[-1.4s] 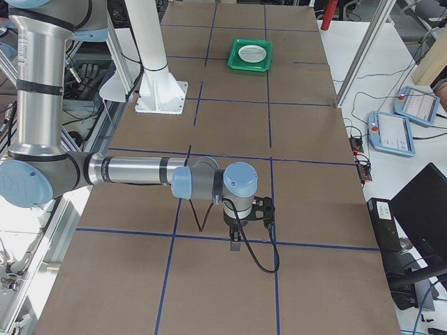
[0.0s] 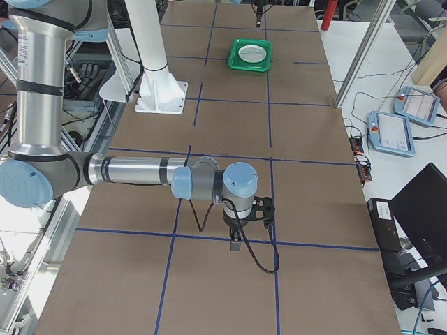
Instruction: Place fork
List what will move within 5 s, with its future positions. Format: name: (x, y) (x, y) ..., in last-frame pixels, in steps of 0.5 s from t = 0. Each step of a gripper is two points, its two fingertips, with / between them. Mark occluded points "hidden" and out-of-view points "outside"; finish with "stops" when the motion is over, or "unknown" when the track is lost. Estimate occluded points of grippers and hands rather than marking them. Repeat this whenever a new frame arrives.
white plastic fork: (252, 52) (252, 52) (252, 52) (254, 50) (256, 46) (257, 42) (257, 40) (255, 38) (254, 42) (254, 45) (254, 45)
right gripper: (258, 27)/(258, 25) (257, 39)/(257, 37) (255, 51)/(255, 49) (255, 51)/(255, 50) (257, 47)/(257, 46) (258, 43)/(258, 42) (258, 41)/(258, 39) (256, 39)/(256, 37) (256, 39)/(256, 37) (256, 38)/(256, 35) outside

